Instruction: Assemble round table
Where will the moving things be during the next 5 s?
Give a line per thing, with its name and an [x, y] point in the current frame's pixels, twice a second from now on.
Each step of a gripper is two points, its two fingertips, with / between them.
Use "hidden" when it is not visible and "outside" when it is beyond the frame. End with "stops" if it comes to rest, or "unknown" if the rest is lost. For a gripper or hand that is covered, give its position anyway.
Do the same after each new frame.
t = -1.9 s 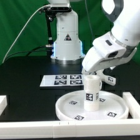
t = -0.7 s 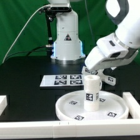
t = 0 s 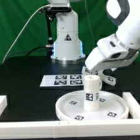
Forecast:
white cross-shaped table base: [99, 76] [99, 76] [99, 76] [98, 70] [98, 65] [96, 59] [91, 53] [90, 53] [93, 55] [92, 58] [92, 65]
gripper: [95, 75]/[108, 73] [94, 77]/[107, 74] [93, 77]/[106, 75] [95, 77]/[104, 75] [93, 65]/[103, 64] [92, 61]/[102, 59] [85, 53]/[95, 51] [84, 52]/[92, 51] [87, 54]/[96, 53] [86, 57]/[95, 56] [86, 64]/[95, 63]

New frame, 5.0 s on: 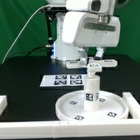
white cross-shaped table base: [92, 65] [92, 69] [92, 71] [92, 71] [92, 72] stops
gripper: [86, 64]/[95, 63] [86, 71]/[96, 69] [86, 70]/[96, 69] [85, 71]/[97, 70] [84, 71]/[100, 72] [83, 70]/[101, 71] [82, 61]/[104, 60] [85, 64]/[100, 61] [95, 67]/[99, 62] [92, 70]/[94, 65] [89, 74]/[91, 68]

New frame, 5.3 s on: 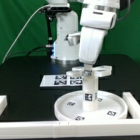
white cross-shaped table base: [90, 72] [89, 72] [93, 73] stops
gripper: [87, 75]/[90, 69] [85, 74]/[91, 71] [85, 72]/[99, 72] [85, 72]/[102, 73] [86, 72]/[100, 75] [88, 72]/[99, 75] [92, 73]/[93, 75] [90, 64]/[98, 68] [89, 61]/[109, 62] [80, 65]/[106, 64] [79, 67]/[104, 66]

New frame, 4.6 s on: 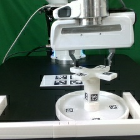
gripper: [79, 67]/[104, 66] [79, 68]/[104, 67] [80, 73]/[104, 72] [83, 73]/[100, 73] [85, 73]/[100, 75] [89, 73]/[96, 76] [89, 69]/[99, 74] [83, 65]/[106, 66] [80, 66]/[105, 65] [79, 68]/[102, 66] [79, 71]/[103, 69]

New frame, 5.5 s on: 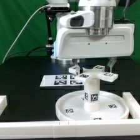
gripper: [82, 74]/[105, 72] [85, 73]/[101, 73] [85, 73]/[100, 75] [89, 73]/[96, 76] [87, 65]/[102, 69] [86, 65]/[110, 65] [83, 67]/[108, 65] [82, 68]/[105, 65] [80, 73]/[103, 71] [80, 77]/[103, 75] [83, 76]/[100, 76]

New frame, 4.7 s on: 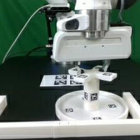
gripper: [82, 76]/[101, 75] [84, 76]/[100, 77] [87, 75]/[97, 78] [89, 74]/[95, 78] [86, 66]/[101, 69] [86, 66]/[111, 66] [83, 67]/[108, 65] [81, 69]/[104, 66] [80, 71]/[104, 69] [78, 77]/[102, 75] [82, 78]/[99, 77]

